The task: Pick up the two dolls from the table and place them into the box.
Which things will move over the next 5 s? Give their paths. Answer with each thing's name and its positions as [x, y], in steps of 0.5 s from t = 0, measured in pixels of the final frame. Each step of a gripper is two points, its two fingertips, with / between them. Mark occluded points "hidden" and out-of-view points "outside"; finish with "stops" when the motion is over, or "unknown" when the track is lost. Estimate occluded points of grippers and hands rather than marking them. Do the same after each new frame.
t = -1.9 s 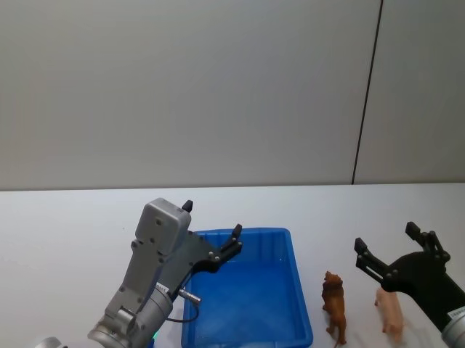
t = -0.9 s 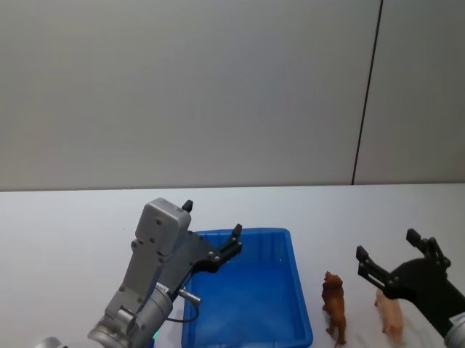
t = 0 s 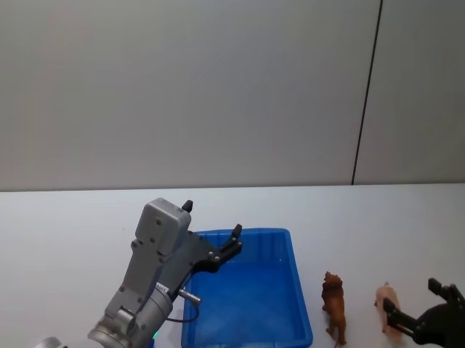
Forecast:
pink toy pig: [389, 312] [389, 312] [390, 304] [391, 295] [376, 261] [329, 231] [251, 291] [222, 297] stops
robot's right gripper: [386, 305]/[429, 286] [381, 327]/[421, 310] [377, 324]/[405, 314] [383, 310]/[398, 305] [370, 270]/[386, 264] [321, 240]/[335, 231] [257, 246]/[278, 230] [251, 257]/[285, 227] [286, 268]/[322, 239] [311, 290]/[347, 264] [319, 308]/[355, 283]

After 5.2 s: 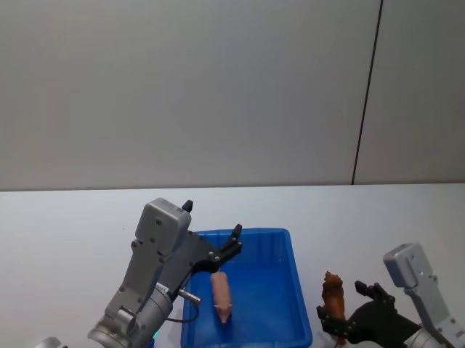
brown toy lion: [334, 307] [332, 302] [330, 289] [324, 251] [293, 221] [265, 254] [259, 305] stops
robot's left gripper: [189, 202]/[236, 225] [189, 202]/[236, 225] [189, 202]/[236, 225] [189, 202]/[236, 225] [189, 202]/[236, 225] [189, 202]/[236, 225] [189, 202]/[236, 225] [189, 202]/[236, 225] [187, 203]/[234, 227] [157, 224]/[206, 245] [127, 264]/[177, 280]
robot's right gripper: [320, 313]/[356, 288] [320, 319]/[344, 304] [327, 309]/[339, 302] [325, 263]/[338, 256] [289, 229]/[302, 221] [255, 239]/[274, 225] [244, 254]/[277, 229] [290, 246]/[325, 219] [320, 243]/[356, 215] [329, 242]/[366, 214] [331, 242]/[368, 214]

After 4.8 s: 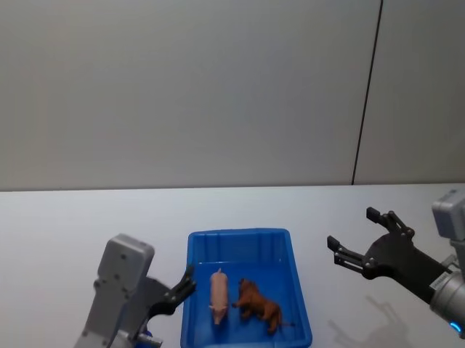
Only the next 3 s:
blue toy figure: [138, 339] hidden [138, 339] [138, 339] [135, 328] [148, 305] [186, 266]
robot's left gripper: [138, 248]/[187, 265] [114, 287]/[165, 302] [108, 314]/[157, 328] [114, 324]/[158, 339] [120, 330]/[146, 339] [126, 292]/[147, 300] [168, 246]/[187, 256]

